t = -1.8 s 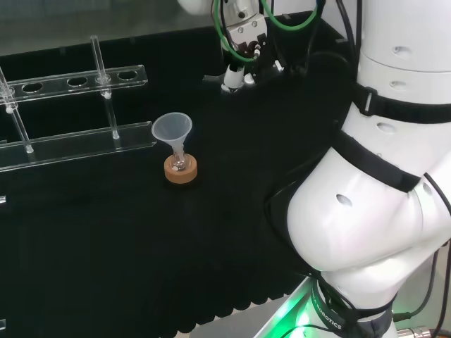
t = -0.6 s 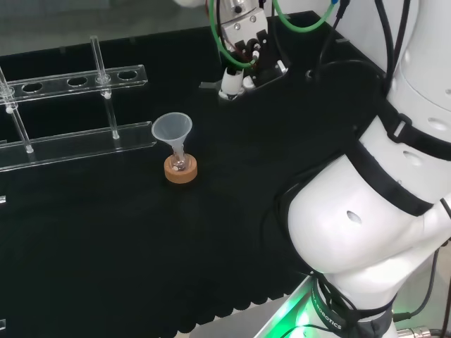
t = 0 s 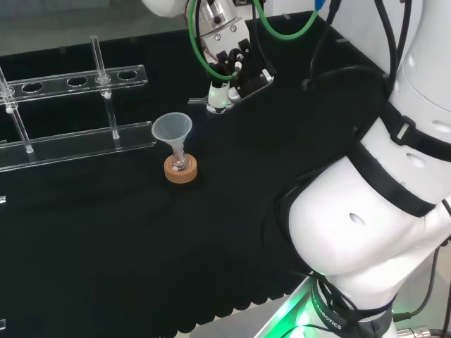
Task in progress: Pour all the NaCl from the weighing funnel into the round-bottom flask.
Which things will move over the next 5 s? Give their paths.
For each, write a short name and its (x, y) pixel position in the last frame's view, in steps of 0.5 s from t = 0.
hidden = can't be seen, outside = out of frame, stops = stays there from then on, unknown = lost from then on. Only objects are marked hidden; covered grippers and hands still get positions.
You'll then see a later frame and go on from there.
clear glass weighing funnel: (216, 98) (213, 104) (209, 107) (208, 109) (206, 111) (203, 112) stops
robot's hand: (223, 105) (221, 110) (217, 113) (217, 114) (214, 114) (211, 113) stops

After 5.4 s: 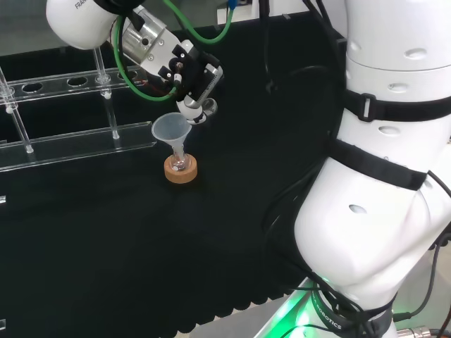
clear glass weighing funnel: (199, 112) (199, 112) (198, 112) (197, 111) (196, 111) (194, 111) (192, 111) (190, 112) stops
robot's hand: (208, 110) (208, 109) (206, 109) (206, 107) (205, 106) (203, 105) (201, 106) (201, 106) (199, 106) stops

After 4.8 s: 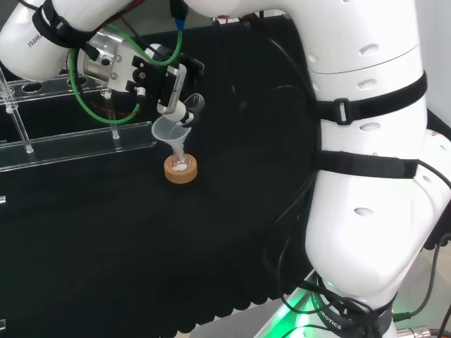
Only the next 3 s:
robot's hand: (197, 104) (197, 105) (198, 103) (197, 103) (197, 107) (201, 106) (206, 106)

